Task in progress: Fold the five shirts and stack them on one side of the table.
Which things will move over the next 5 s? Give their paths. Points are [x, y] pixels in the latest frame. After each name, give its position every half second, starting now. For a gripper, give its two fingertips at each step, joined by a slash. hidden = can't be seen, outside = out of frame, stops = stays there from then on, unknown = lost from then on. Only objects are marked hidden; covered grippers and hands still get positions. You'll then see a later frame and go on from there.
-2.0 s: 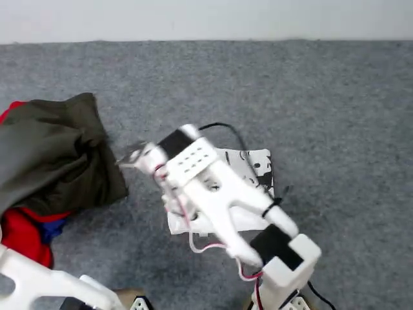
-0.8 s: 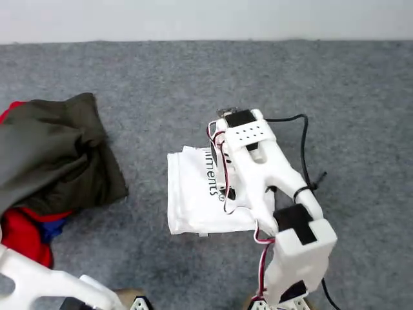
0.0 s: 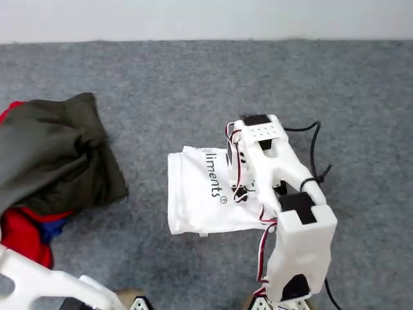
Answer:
white printed shirt: [222, 191] [237, 196] [252, 201] [279, 188] [293, 178] stops
right gripper: [250, 191]/[277, 187] [268, 192]/[294, 189] [286, 192]/[310, 191] [303, 174]/[325, 178] [311, 158]/[334, 163] [291, 161]/[314, 160] [258, 170]/[278, 161] [239, 173]/[257, 159] [240, 168]/[259, 156] [238, 171]/[257, 158] [235, 174]/[253, 160]

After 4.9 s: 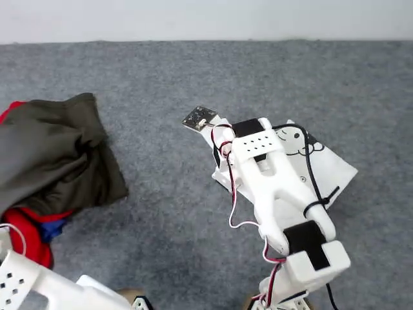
white printed shirt: [293, 178] [293, 178] [293, 176] [292, 174] [292, 174] [292, 174] [292, 174] [293, 174] [304, 175] [337, 180] [375, 185]
right gripper: [234, 174]/[252, 160] [239, 173]/[257, 160] [241, 162]/[260, 149] [237, 158]/[257, 145] [250, 148]/[274, 141] [291, 139]/[318, 145] [301, 160]/[325, 176] [304, 168]/[322, 181] [321, 171]/[335, 182] [356, 179]/[366, 189] [394, 190]/[399, 198]

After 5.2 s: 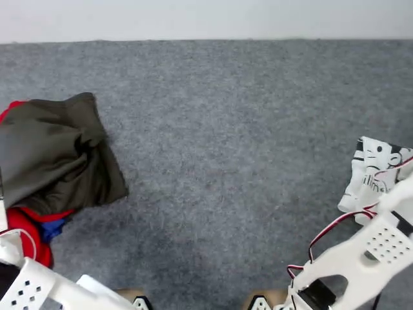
left gripper: outside outside [5, 236]/[10, 236] [5, 236]/[10, 236] [5, 236]/[10, 236] [5, 236]/[10, 236] [5, 236]/[10, 236] [5, 234]/[12, 234] [13, 194]/[36, 201] [19, 166]/[38, 172] [31, 150]/[48, 156]
right gripper: [410, 194]/[412, 201] [395, 189]/[406, 198] [380, 187]/[398, 197] [376, 191]/[394, 200] [379, 184]/[397, 193] [374, 180]/[392, 188] [374, 165]/[392, 172] [365, 171]/[383, 178] [353, 188]/[368, 192] [350, 191]/[361, 194] [352, 188]/[362, 190]

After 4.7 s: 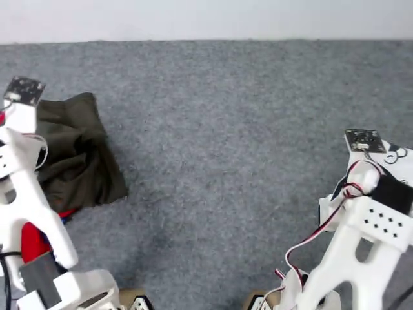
dark olive shirt: [57, 156] [57, 156] [56, 155] [57, 154] [62, 158] [58, 163] [55, 165] [55, 165] [88, 160] [144, 152] [200, 143]
left gripper: [21, 158]/[34, 161] [37, 145]/[57, 153] [29, 150]/[50, 154] [54, 139]/[62, 141] [121, 128]/[128, 132] [127, 141]/[135, 144] [117, 146]/[127, 150] [121, 136]/[136, 143] [147, 123]/[162, 130] [187, 107]/[199, 114] [227, 90]/[236, 98]
right gripper: [351, 189]/[361, 191] [353, 187]/[363, 190] [353, 187]/[363, 190] [353, 187]/[363, 190] [353, 187]/[363, 190] [352, 188]/[361, 191] [351, 189]/[361, 192] [351, 189]/[361, 192] [346, 188]/[356, 190] [338, 186]/[348, 187] [329, 185]/[339, 185]

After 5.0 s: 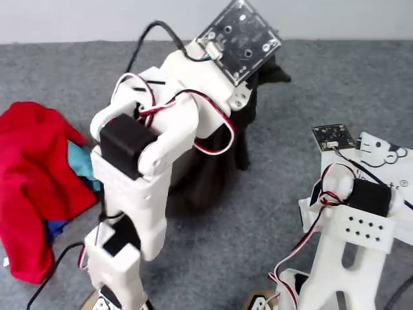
dark olive shirt: [200, 143] [194, 148] [200, 143] [201, 148] [200, 153] [200, 154] [200, 154] [201, 150] [201, 146] [202, 141] [202, 135]
left gripper: [227, 90]/[236, 98] [199, 88]/[208, 94] [224, 72]/[231, 77] [224, 68]/[255, 77] [161, 57]/[206, 70] [29, 69]/[67, 75] [0, 115]/[16, 120] [0, 139]/[14, 145] [1, 156]/[18, 162] [1, 172]/[21, 179] [1, 176]/[22, 182]
right gripper: [329, 185]/[339, 185] [329, 185]/[339, 185] [329, 185]/[339, 185] [329, 185]/[339, 185] [296, 188]/[306, 185] [242, 182]/[252, 176] [204, 177]/[216, 166] [199, 170]/[211, 160] [201, 163]/[212, 155] [203, 156]/[212, 150] [193, 130]/[202, 124]

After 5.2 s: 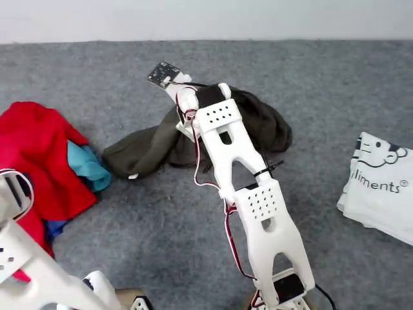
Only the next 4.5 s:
left gripper: [1, 176]/[22, 182] [1, 176]/[22, 182] [2, 177]/[24, 184] [3, 178]/[26, 185] [3, 178]/[26, 185] [3, 178]/[26, 185] [3, 178]/[26, 185] [3, 178]/[26, 185] [5, 177]/[28, 184] [8, 176]/[32, 182]
right gripper: [188, 118]/[196, 111] [186, 126]/[194, 119] [184, 154]/[192, 148] [184, 169]/[191, 163] [188, 172]/[195, 166] [192, 179]/[199, 173] [188, 170]/[196, 165] [185, 163]/[192, 157] [203, 161]/[211, 156] [234, 163]/[242, 158]

